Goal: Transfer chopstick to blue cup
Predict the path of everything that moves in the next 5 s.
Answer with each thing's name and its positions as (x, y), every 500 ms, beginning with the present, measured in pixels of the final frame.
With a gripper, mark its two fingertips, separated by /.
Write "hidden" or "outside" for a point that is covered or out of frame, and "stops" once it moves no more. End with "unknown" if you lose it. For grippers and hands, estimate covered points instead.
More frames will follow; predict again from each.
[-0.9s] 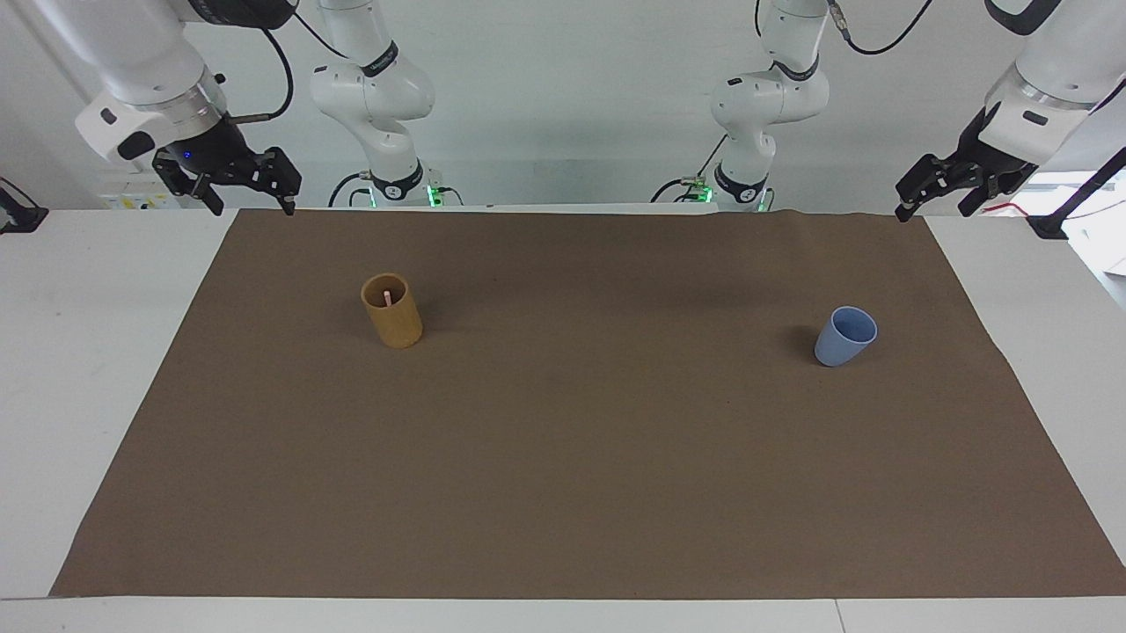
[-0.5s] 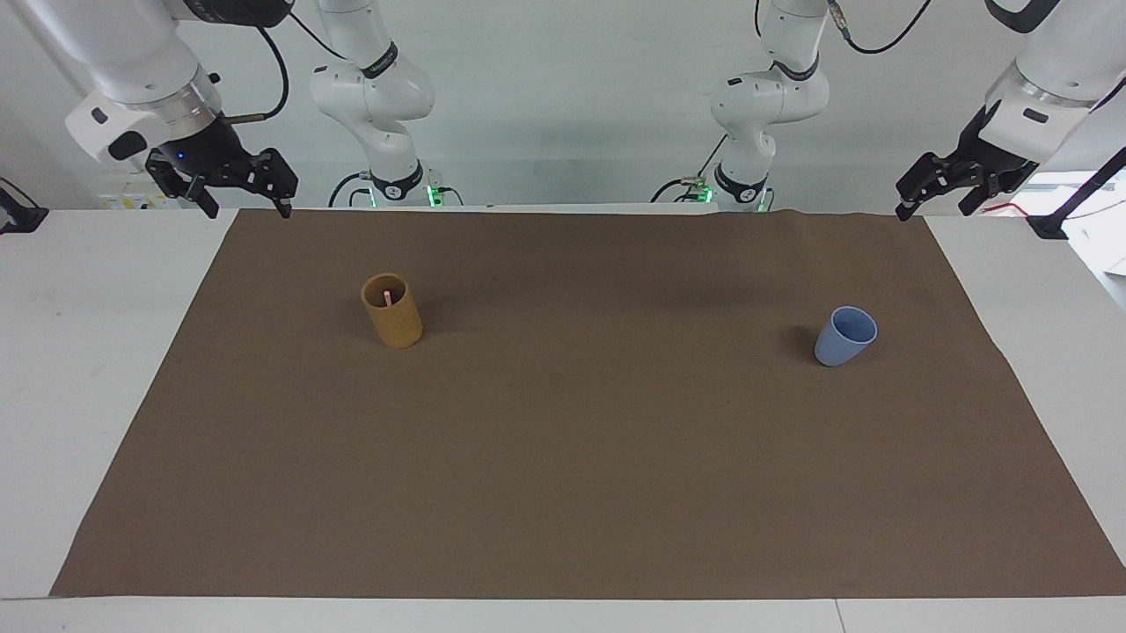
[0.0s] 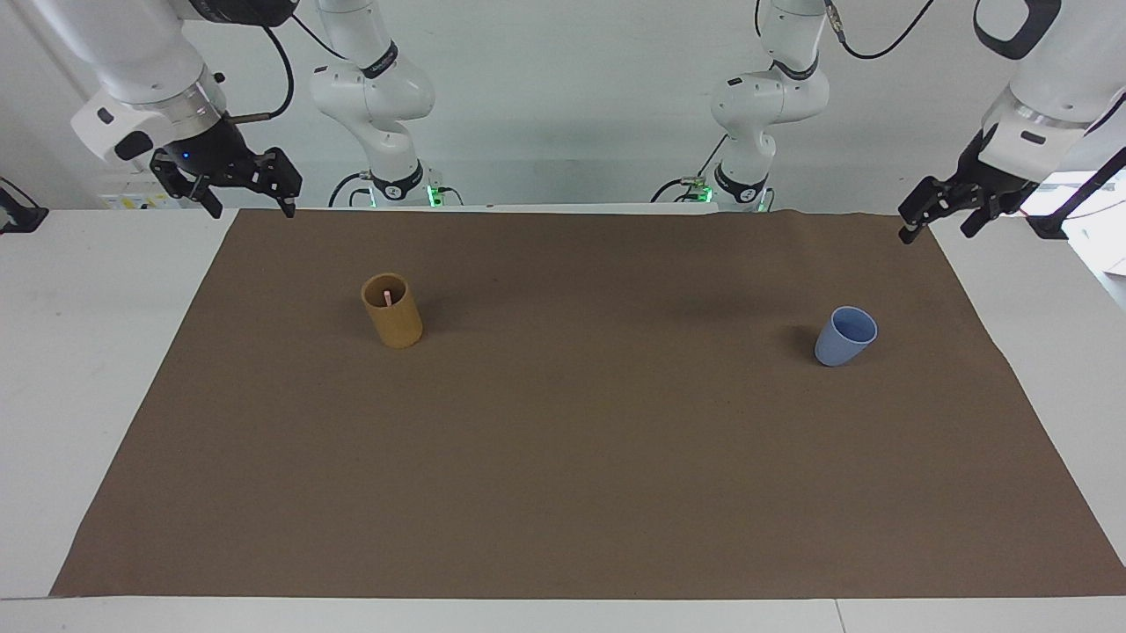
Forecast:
blue cup: (846, 336) (846, 336) (846, 336) (783, 345) (665, 331) (644, 337) stops
robot's left gripper: (906, 251)/(963, 244) (883, 327)/(926, 316) (861, 332)/(891, 323) (821, 338)/(823, 337) (677, 321)/(679, 320) (658, 335)/(665, 332) (670, 329)/(707, 309) (817, 253)/(869, 237) (895, 240)/(949, 234) stops
robot's right gripper: (221, 213)/(289, 212) (227, 212)/(295, 211) (227, 212)/(295, 211) (227, 212)/(295, 211) (227, 212)/(295, 211) (229, 212)/(296, 211) (274, 219)/(339, 213) (351, 265)/(409, 249) (367, 300)/(415, 278) (377, 306)/(404, 293) (388, 303)/(393, 301)

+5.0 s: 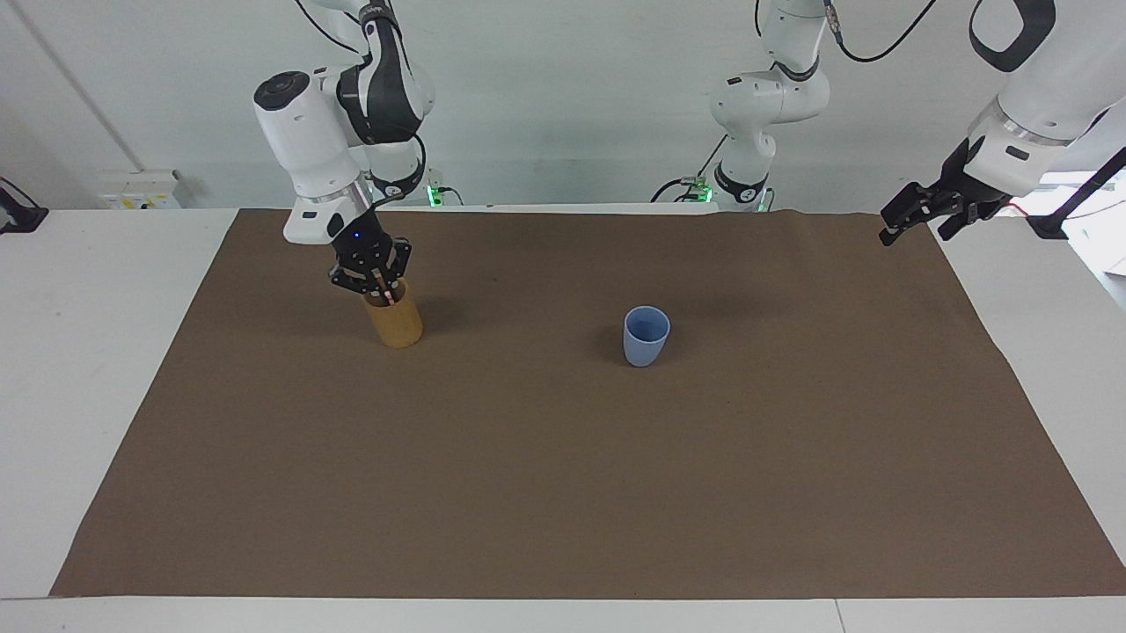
pink chopstick: (392, 308) (380, 267) (391, 204) (545, 186) (620, 226) (655, 266) (654, 295) (644, 320) (644, 341) stops
robot's right gripper: (388, 303)/(393, 301) (380, 274)/(385, 272) (385, 205)/(391, 203) (556, 191)/(562, 189) (617, 240)/(622, 239) (655, 268)/(660, 267) (653, 296)/(659, 295) (644, 305)/(652, 303) (607, 302)/(663, 290) (448, 262)/(518, 261) (244, 176)/(315, 177)

